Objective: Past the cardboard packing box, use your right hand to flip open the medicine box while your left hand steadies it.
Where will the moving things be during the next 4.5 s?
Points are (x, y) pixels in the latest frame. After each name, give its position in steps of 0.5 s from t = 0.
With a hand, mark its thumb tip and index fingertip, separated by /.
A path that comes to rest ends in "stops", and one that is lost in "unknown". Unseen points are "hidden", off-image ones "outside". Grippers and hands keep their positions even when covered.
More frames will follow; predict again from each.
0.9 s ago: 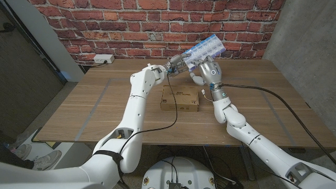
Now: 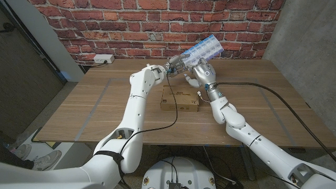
blue and white pill organizer: (202, 53) (201, 53) (202, 54) (201, 56) (201, 56) (199, 53) (196, 55) (192, 54) (190, 55) (187, 56)
left robot hand: (190, 55)/(192, 61) (189, 56)/(191, 62) (188, 57)/(191, 63) (188, 58)/(191, 64) (189, 58)/(191, 64) (187, 59)/(190, 64) (184, 58)/(186, 64) (180, 58)/(182, 65) (177, 59)/(180, 65) (175, 60)/(177, 66)
right robot hand: (185, 75)/(188, 66) (184, 74)/(186, 65) (185, 74)/(185, 65) (184, 75)/(185, 65) (182, 77)/(185, 66) (182, 75)/(185, 66) (184, 74)/(188, 63) (184, 70)/(189, 58) (186, 66)/(190, 56) (187, 62)/(192, 54)

